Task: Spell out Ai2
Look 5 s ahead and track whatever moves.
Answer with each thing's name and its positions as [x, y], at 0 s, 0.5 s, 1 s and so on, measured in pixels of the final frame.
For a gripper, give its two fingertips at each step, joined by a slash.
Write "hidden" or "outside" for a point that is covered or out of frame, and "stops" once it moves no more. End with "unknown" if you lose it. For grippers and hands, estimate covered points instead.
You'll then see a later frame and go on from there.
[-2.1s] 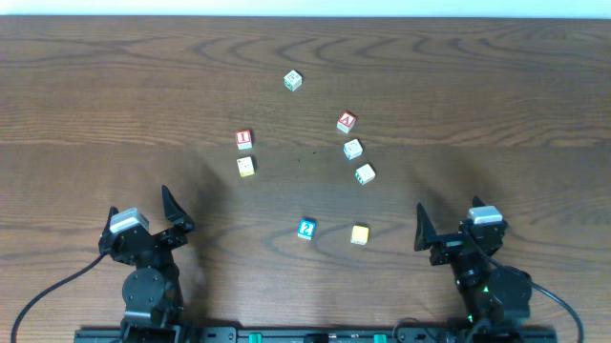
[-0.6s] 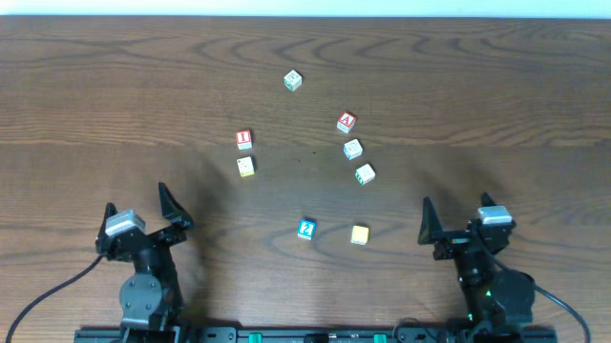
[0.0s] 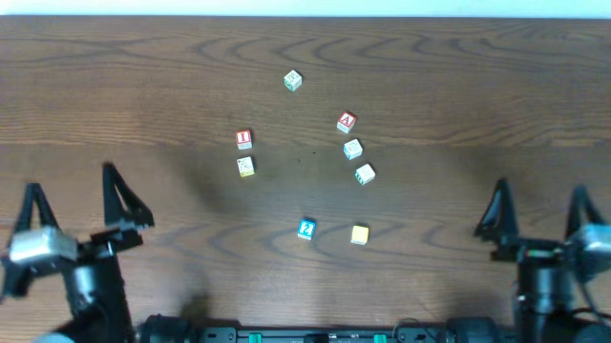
robot's left gripper: [35, 176]/[107, 158] [83, 54]/[156, 51] [165, 100]/[218, 97] [177, 122]/[226, 111] stops
robot's right gripper: [507, 174]/[579, 182] [476, 74]/[544, 79] [412, 109]/[459, 121] [372, 119]/[422, 129] [363, 117]/[412, 129] [339, 86]/[381, 106] [330, 111]/[367, 131] [335, 115]/[362, 129] [340, 114]/[362, 125] [342, 114]/[360, 123] [344, 121]/[356, 127]

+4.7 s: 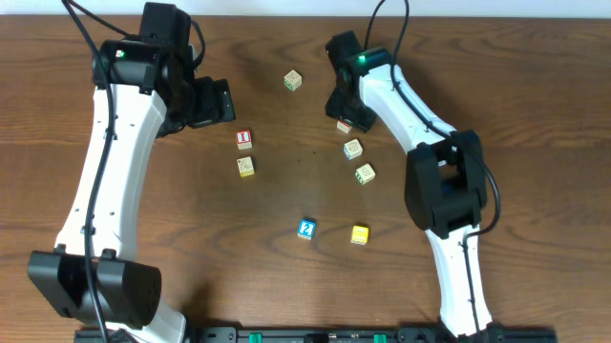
red letter A block: [346, 121] [346, 121] [324, 138] [294, 152] [289, 153] [290, 150] stops
robot's left gripper: [179, 125]/[227, 113] [179, 125]/[227, 113] [179, 125]/[227, 113] [179, 125]/[227, 113] [177, 125]/[226, 114] [176, 125]/[225, 114] [173, 125]/[228, 118] [209, 127]/[255, 117] [224, 132]/[266, 126] [229, 143]/[269, 136] [236, 141]/[262, 137]
robot's right gripper: [342, 117]/[360, 126] [342, 120]/[353, 123] [321, 141]/[332, 141] [289, 159]/[300, 157] [286, 148]/[301, 146] [290, 125]/[322, 123] [367, 61]/[423, 70] [436, 98]/[500, 114] [460, 111]/[528, 129] [476, 124]/[548, 143] [476, 127]/[548, 146]

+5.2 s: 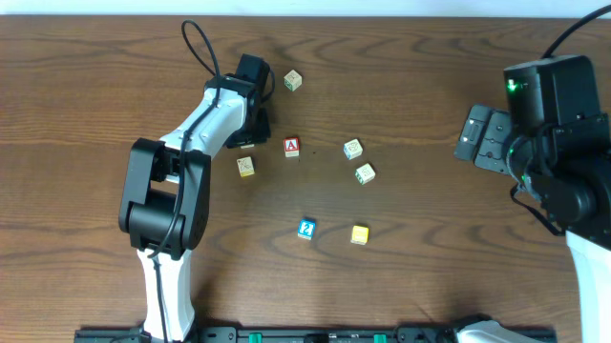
red letter A block: [291, 147] [291, 147] [295, 149] [304, 153] stops
robot's left gripper: [239, 140]/[254, 137] [240, 140]/[252, 138] [248, 130]/[261, 128] [290, 133]/[305, 135] [259, 128]/[275, 128] [230, 119]/[251, 115] [237, 127]/[255, 124] [241, 125]/[257, 123] [244, 125]/[258, 123] [250, 128]/[264, 126] [260, 141]/[271, 139]
robot's right gripper: [476, 128]/[548, 146] [475, 129]/[547, 147] [470, 125]/[540, 143] [469, 125]/[539, 143] [465, 128]/[535, 145] [461, 130]/[530, 146] [462, 131]/[531, 147] stops

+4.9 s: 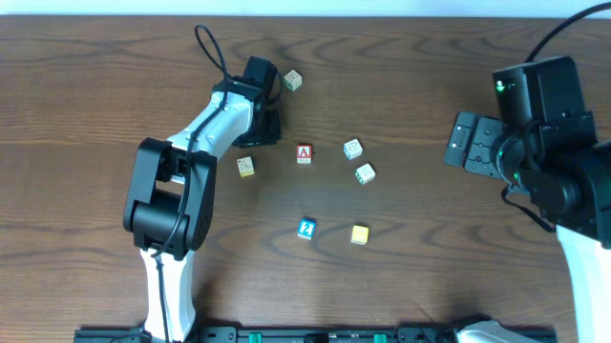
robot's left gripper: [257, 140]/[269, 138] [266, 137]/[278, 135] [230, 116]/[264, 137] [218, 103]/[246, 130] [223, 114]/[249, 142] [218, 131]/[244, 157] [183, 122]/[215, 142] [213, 108]/[240, 137] [223, 112]/[247, 141] [228, 117]/[247, 137] [235, 116]/[249, 129]

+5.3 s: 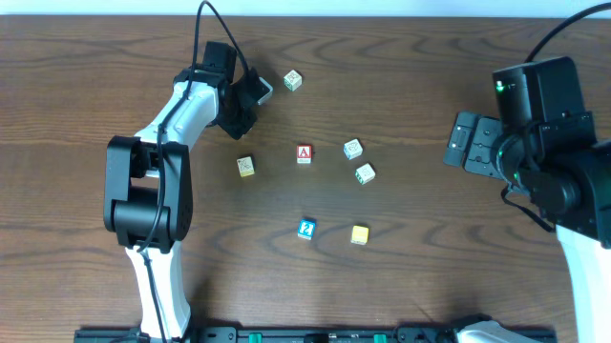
robot's left gripper: [239, 119]/[247, 126] [241, 121]/[250, 126] [278, 110]/[288, 116] [324, 138]/[335, 144] [315, 133]/[326, 135] [318, 138]/[330, 139] [319, 146]/[330, 147] [319, 147]/[330, 147] [316, 154]/[327, 154] [319, 151]/[329, 151] [316, 151]/[332, 151]

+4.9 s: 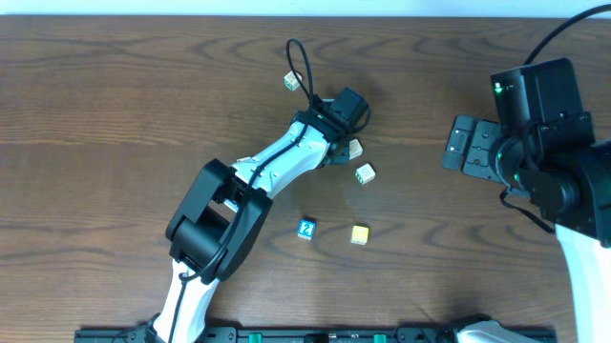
robot's left gripper: [317, 151]/[331, 151] [315, 150]/[332, 151] [313, 112]/[336, 114] [214, 105]/[271, 111] [141, 129]/[206, 126] stops
robot's right gripper: [459, 141]/[528, 157] [459, 141]/[528, 157] [459, 142]/[524, 157] [427, 156]/[440, 158] [379, 149]/[384, 150] [350, 153]/[354, 153] [343, 152]/[347, 152] [339, 153]/[343, 153] [335, 153]/[341, 153] stops

